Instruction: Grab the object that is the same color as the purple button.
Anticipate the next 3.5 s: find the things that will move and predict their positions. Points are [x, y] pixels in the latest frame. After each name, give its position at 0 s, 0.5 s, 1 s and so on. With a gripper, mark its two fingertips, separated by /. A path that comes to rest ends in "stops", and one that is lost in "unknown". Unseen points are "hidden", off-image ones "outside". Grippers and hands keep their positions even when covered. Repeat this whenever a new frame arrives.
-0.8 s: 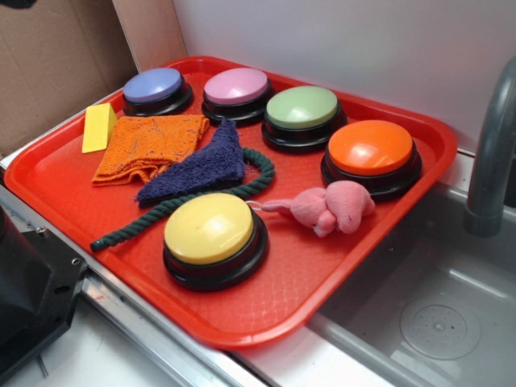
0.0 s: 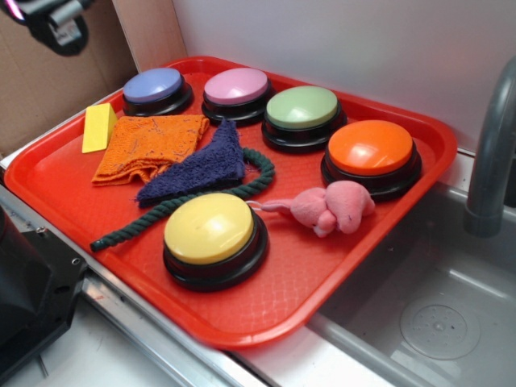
dark purple cloth: [200, 169] [200, 169] [200, 169] [199, 169] [197, 170] [195, 170] [180, 153] [144, 112]
robot's right gripper: [46, 25]/[81, 46] [149, 76]/[171, 103] [205, 124]/[225, 153] [226, 150]/[242, 178] [235, 155]/[249, 174] [228, 154]/[240, 170] [196, 140]/[207, 152] [171, 95]/[184, 105]

